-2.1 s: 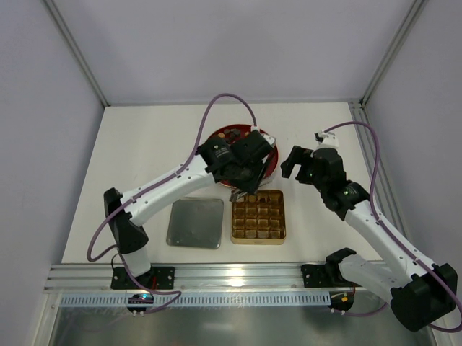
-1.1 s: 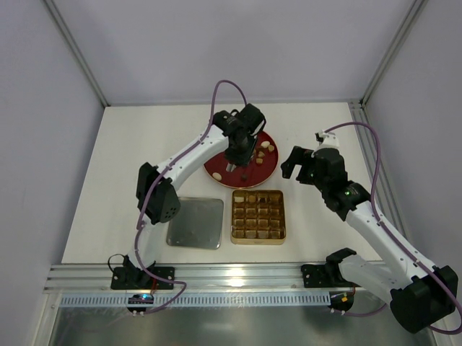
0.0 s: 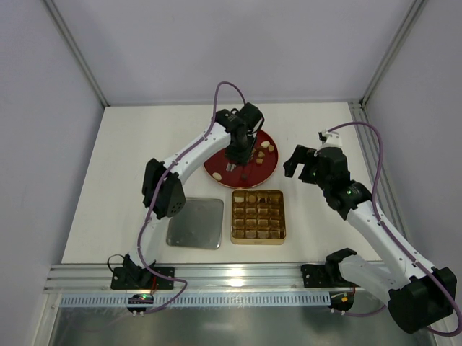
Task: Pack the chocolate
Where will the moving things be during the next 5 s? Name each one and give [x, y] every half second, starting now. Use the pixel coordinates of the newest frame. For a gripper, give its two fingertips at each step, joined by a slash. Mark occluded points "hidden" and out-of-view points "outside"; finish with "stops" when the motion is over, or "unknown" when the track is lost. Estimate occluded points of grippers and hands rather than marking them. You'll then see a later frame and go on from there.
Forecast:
metal tongs: [241, 155] [241, 155] [241, 155] [240, 155] [242, 163] [250, 176] [256, 191] [260, 199] [261, 200] [261, 200] [260, 192]
red chocolate: hidden hidden hidden hidden hidden [267, 172] [272, 182] [276, 191] [277, 193] [276, 198] [276, 200]
robot's left gripper: [237, 163]/[244, 166] [237, 164]/[243, 166] [237, 164]/[243, 165] [236, 159]/[242, 161] [238, 165]/[244, 168] [247, 179]/[252, 182] [251, 194]/[257, 197] [257, 202]/[263, 205] stops

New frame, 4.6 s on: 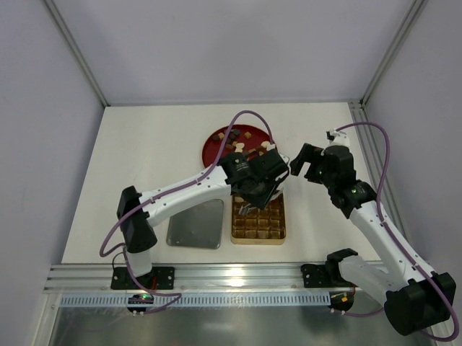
metal tongs: [261, 200] [259, 189] [249, 157] [251, 159] [251, 162] [251, 164] [251, 163] [249, 158] [247, 157] [239, 160] [227, 172]
caramel-coloured chocolate: hidden hidden [259, 161] hidden hidden hidden hidden hidden hidden hidden [241, 162]
robot's left gripper: [256, 202]/[264, 206] [254, 195]/[262, 200] [242, 157]/[252, 160] [243, 163]/[252, 166] [243, 167]/[252, 170] [245, 168]/[253, 171] [247, 168]/[253, 170] [245, 165]/[250, 168] [243, 164]/[249, 166] [237, 164]/[242, 165] [223, 177]/[229, 179]

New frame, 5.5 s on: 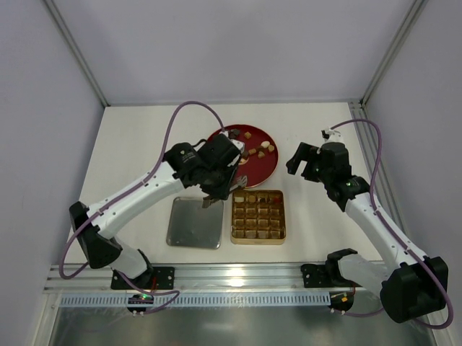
metal tongs: [225, 192] [224, 206] [223, 212] [224, 211] [226, 202] [229, 179] [232, 156] stops
caramel-coloured chocolate: [242, 181] [240, 195] [240, 203] [239, 210] stops
robot's left gripper: [221, 194]/[227, 196] [218, 212]/[224, 215] [220, 213]/[227, 216] [219, 213]/[227, 216] [223, 196]/[232, 200] [225, 164]/[234, 166] [226, 160]/[235, 162] stops

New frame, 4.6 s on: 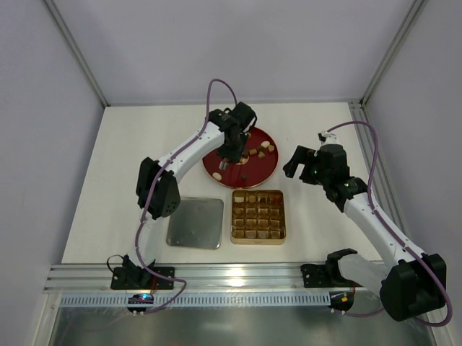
metal tongs: [232, 153] [232, 153] [229, 154] [228, 163] [234, 188] [235, 208] [236, 212] [237, 214] [238, 215] [233, 204] [205, 166]
white chocolate: hidden hidden hidden hidden [248, 177] [250, 197] [250, 201] [250, 203] [250, 207] [251, 210] [251, 210]
robot's left gripper: [226, 160]/[234, 162] [227, 159]/[234, 162] [226, 157]/[232, 159] [222, 164]/[228, 166] [232, 190]/[238, 193] [230, 210]/[236, 214] [231, 212]/[238, 215] [231, 216]/[238, 219] [231, 217]/[238, 221] [229, 216]/[239, 221] [199, 158]/[209, 159]

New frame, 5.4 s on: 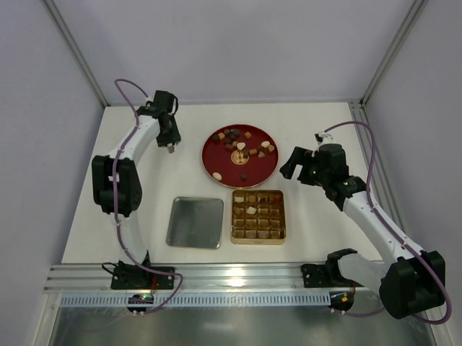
metal tongs: [165, 132] [161, 143] stops
robot's left gripper: [169, 145]/[177, 143] [159, 153]/[168, 150] [156, 156]/[169, 151] [153, 156]/[173, 149] [146, 141]/[167, 133] [175, 169]/[191, 167] [211, 196]/[222, 197] [216, 204]/[226, 205] [221, 208]/[225, 209] [223, 195]/[223, 195] [221, 196]/[225, 197]
robot's right gripper: [281, 169]/[303, 174] [281, 169]/[303, 174] [281, 169]/[303, 174] [281, 170]/[303, 174] [282, 170]/[304, 175] [279, 175]/[302, 177] [274, 181]/[297, 183] [274, 184]/[296, 185] [272, 189]/[294, 191] [257, 196]/[275, 196] [242, 204]/[260, 203]

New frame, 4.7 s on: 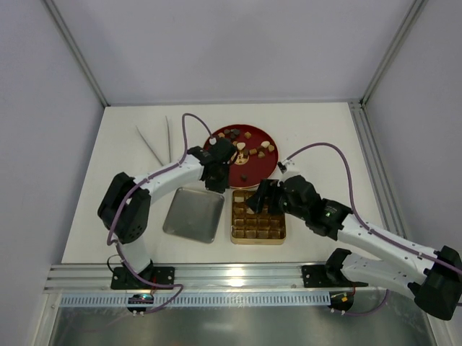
silver tin lid: [193, 215] [193, 215] [191, 214] [192, 213] [197, 212] [200, 210] [200, 210] [200, 210] [197, 208] [194, 204] [193, 204]
robot's left gripper: [222, 192]/[223, 192] [222, 200]/[226, 201] [221, 208]/[222, 208] [221, 199]/[221, 200] [225, 190]/[226, 190] [224, 188]/[226, 188] [217, 205]/[226, 206] [222, 206]/[230, 208] [223, 204]/[224, 205] [223, 192]/[223, 192] [206, 193]/[213, 195]
robot's right gripper: [246, 202]/[264, 201] [243, 203]/[261, 203] [243, 202]/[261, 202] [238, 205]/[256, 205] [223, 206]/[241, 206] [216, 200]/[232, 200] [230, 195]/[247, 196] [241, 195]/[258, 197] [244, 195]/[261, 196] [237, 199]/[253, 201] [228, 205]/[244, 207]

